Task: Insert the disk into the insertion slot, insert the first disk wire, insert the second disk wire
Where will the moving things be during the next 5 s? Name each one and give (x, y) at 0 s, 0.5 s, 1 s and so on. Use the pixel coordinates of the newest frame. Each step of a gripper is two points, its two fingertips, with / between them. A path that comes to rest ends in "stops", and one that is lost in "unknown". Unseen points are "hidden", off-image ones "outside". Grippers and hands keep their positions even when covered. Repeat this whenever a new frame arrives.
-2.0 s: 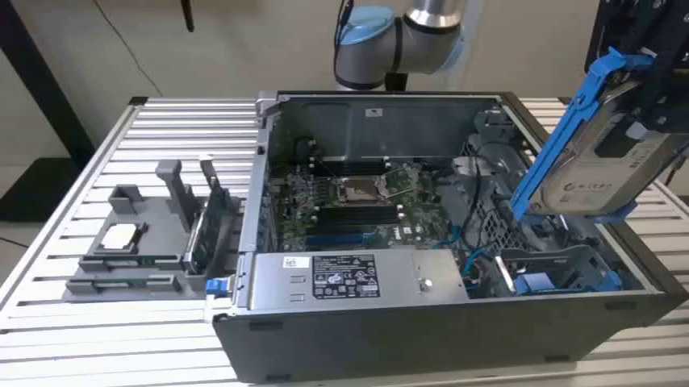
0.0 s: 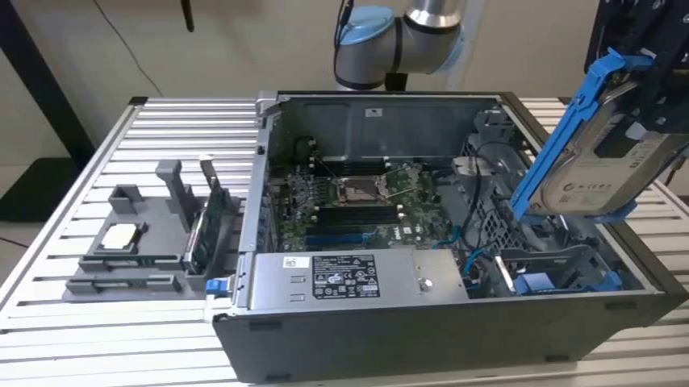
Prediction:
hard disk in blue caddy: (607, 146) (605, 152) (602, 158) (598, 167) (594, 175) (592, 178) (589, 181) (588, 183) (586, 185) stops
gripper: (590, 137)/(607, 154) (589, 143)/(605, 159) (585, 151)/(602, 168) (582, 159)/(598, 176) (578, 167)/(593, 184) (575, 172)/(590, 189) (575, 173)/(590, 190) (574, 174)/(589, 191) (572, 177)/(587, 194) stops

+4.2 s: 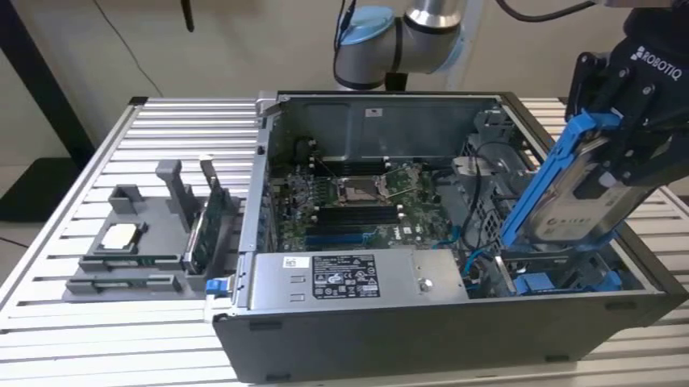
hard disk in blue caddy: (586, 186) (585, 188) (584, 189) (583, 191) (581, 193) (580, 195) (579, 197) (578, 198) (578, 199) (579, 201) (582, 204)
gripper: (572, 178)/(586, 195) (570, 180)/(585, 197) (569, 181)/(584, 198) (568, 183)/(582, 200) (567, 184)/(581, 202) (566, 186)/(580, 204) (565, 188)/(578, 205) (565, 189)/(578, 206) (564, 189)/(578, 207) (564, 191)/(578, 209) (570, 193)/(583, 210)

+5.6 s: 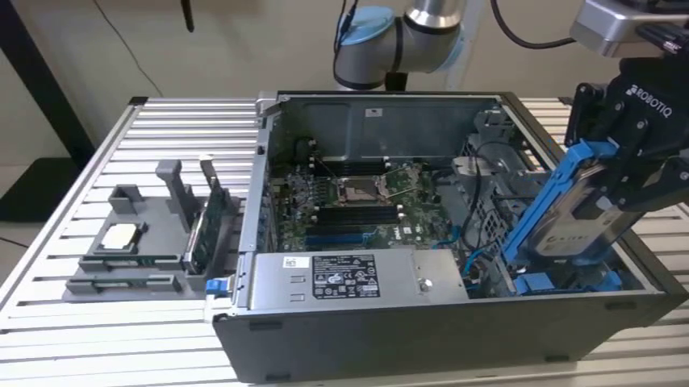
hard disk in blue caddy: (582, 210) (580, 214) (577, 219) (573, 225) (569, 230) (565, 234) (551, 266) (545, 278) stops
gripper: (571, 199)/(585, 216) (569, 205)/(583, 222) (568, 208)/(581, 225) (563, 214)/(576, 231) (559, 220)/(572, 237) (557, 224)/(569, 241) (556, 223)/(569, 241) (556, 219)/(572, 243) (559, 215)/(576, 238) (560, 209)/(577, 233) (555, 202)/(572, 224)

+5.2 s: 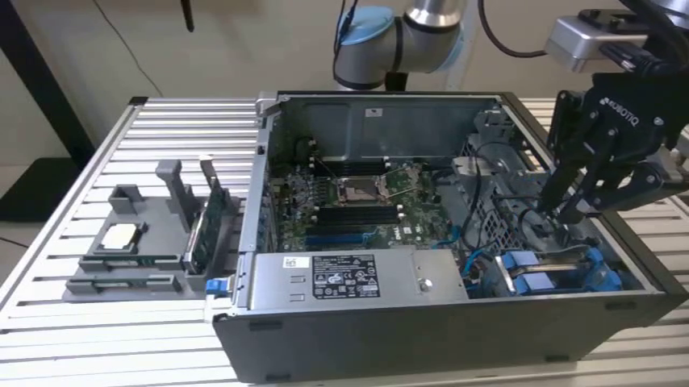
gripper: (551, 196)/(567, 218) (545, 189)/(561, 210) (545, 192)/(561, 213) (544, 193)/(559, 214) (542, 195)/(552, 209) (540, 193)/(550, 208) stops

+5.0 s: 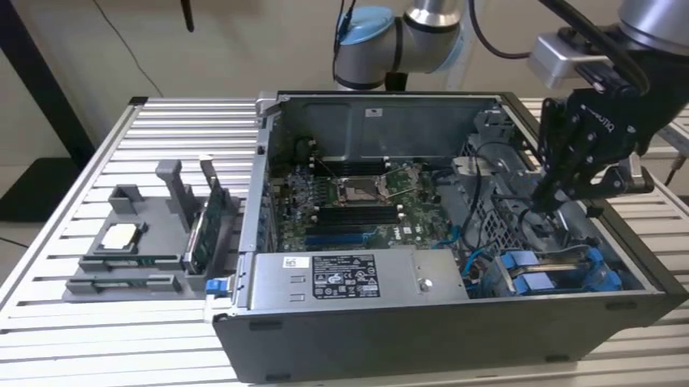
gripper: (543, 200)/(547, 206) (545, 203)/(550, 209) (547, 205)/(551, 212) (549, 208)/(553, 215) (551, 211)/(555, 217) (552, 212)/(557, 219) (552, 212)/(557, 219) (553, 214)/(558, 221) (557, 217)/(561, 223) (560, 219)/(564, 226) (561, 220)/(566, 227)

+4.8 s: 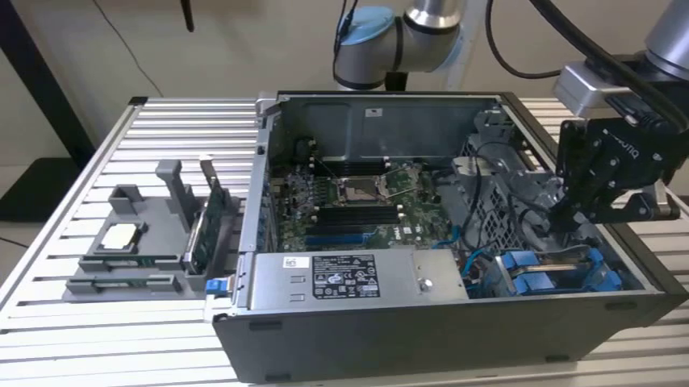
gripper: (561, 220)/(565, 227) (561, 221)/(566, 227) (561, 221)/(565, 228) (561, 221)/(565, 228) (561, 222)/(565, 229) (562, 223)/(567, 230) (565, 226)/(570, 232) (568, 229)/(573, 236) stops

